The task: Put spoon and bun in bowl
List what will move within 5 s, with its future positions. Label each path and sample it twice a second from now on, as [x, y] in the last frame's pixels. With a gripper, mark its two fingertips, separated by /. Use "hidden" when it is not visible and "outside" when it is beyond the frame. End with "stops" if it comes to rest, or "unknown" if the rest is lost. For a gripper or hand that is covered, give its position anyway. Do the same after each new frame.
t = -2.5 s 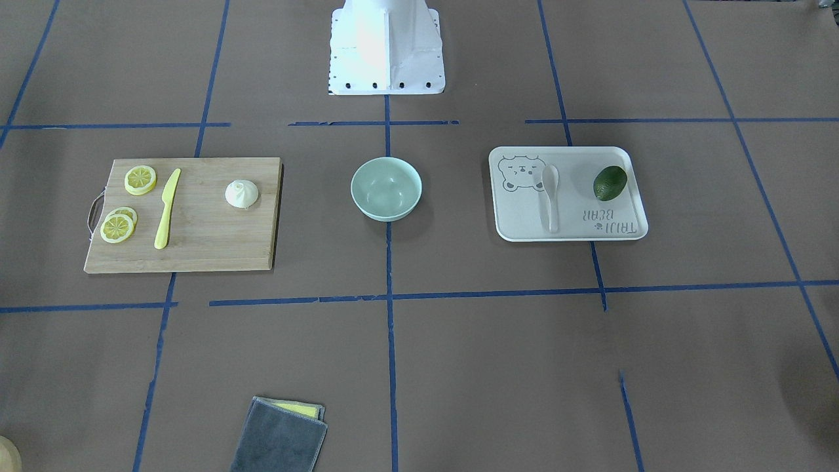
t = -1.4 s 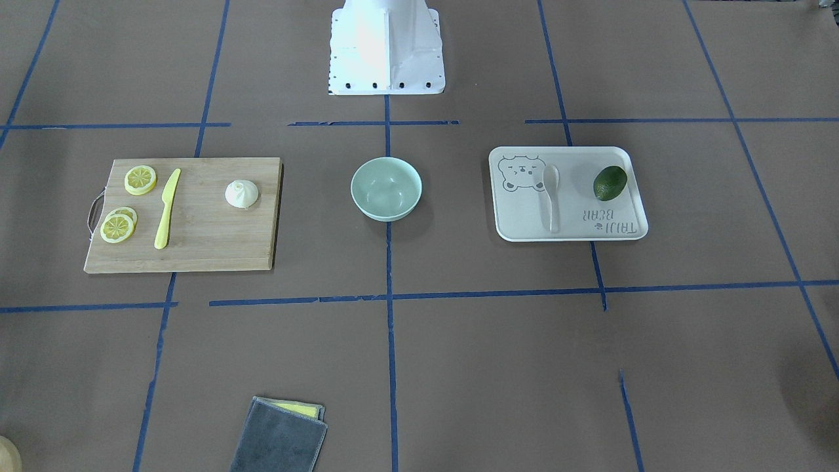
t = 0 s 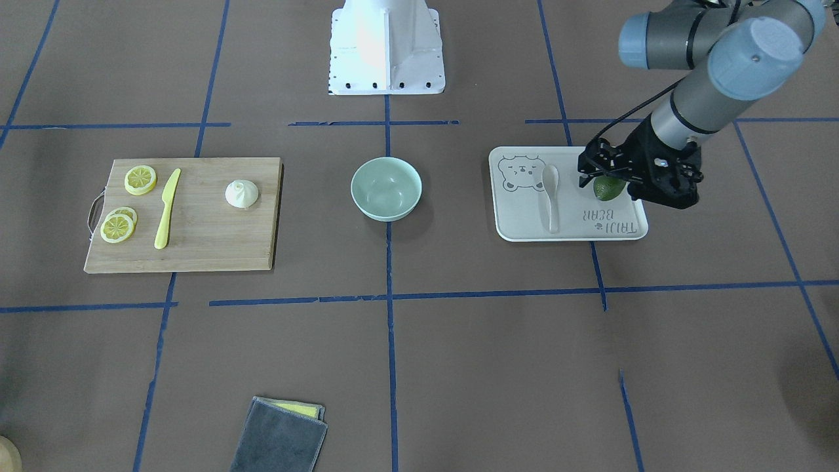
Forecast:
white spoon: [551, 195] [551, 195] [551, 195] [551, 195] [551, 195] [550, 195] [528, 193] [488, 188] [448, 184] [420, 188] [392, 192]
robot's left gripper: [632, 196]/[585, 184] [578, 215]/[532, 207] [584, 230]/[539, 224] [580, 226]/[537, 221] [572, 222]/[534, 217] [562, 216]/[533, 212] [547, 213]/[540, 212] [513, 207]/[505, 206] [449, 200]/[442, 197] [398, 193]/[390, 190] [389, 204]/[382, 201]

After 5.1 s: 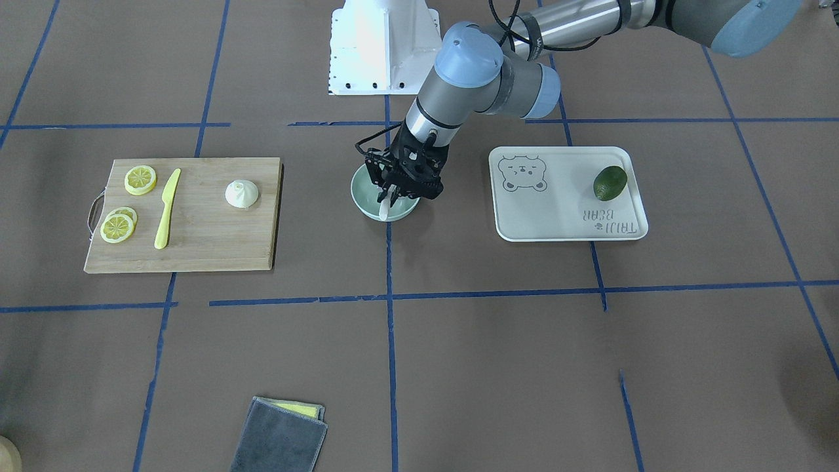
white round bun: [241, 193] [241, 193] [241, 193] [241, 193] [241, 193] [242, 193] [243, 194] [248, 194] [274, 192] [332, 182] [375, 175]
robot's left gripper: [389, 204]/[381, 201] [387, 209]/[377, 206] [418, 219]/[385, 207] [491, 231]/[456, 220] [542, 228]/[506, 216] [546, 227]/[507, 214] [548, 227]/[509, 214] [550, 229]/[511, 216] [557, 229]/[517, 216] [583, 220]/[542, 206] [594, 218]/[553, 204]
robot's right gripper: outside outside [28, 191]/outside [179, 183]/[130, 198] [264, 175]/[222, 183] [266, 182]/[226, 188] [260, 188]/[225, 192] [256, 190]/[232, 193] [265, 189]/[260, 190] [342, 177]/[334, 179] [382, 168]/[367, 170]

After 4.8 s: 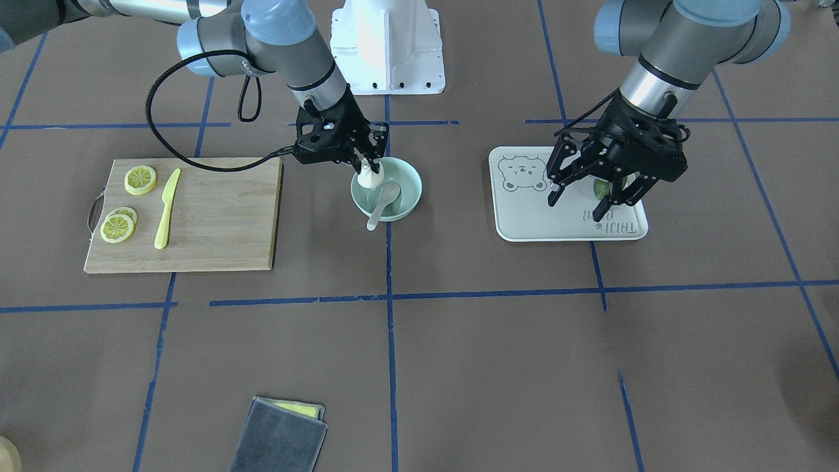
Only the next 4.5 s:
white round bun: [371, 174] [381, 176] [385, 176] stops
robot's left gripper: [593, 218]/[552, 204] [595, 218]/[553, 204] [604, 218]/[562, 204] [667, 226]/[619, 209] [838, 216]/[775, 194] outside/[835, 178] outside/[837, 183] outside outside outside
robot's right gripper: [373, 170]/[361, 172] [388, 167]/[367, 170] [380, 170]/[343, 174] [272, 192]/[226, 197] [103, 200]/[48, 211] outside outside outside stops

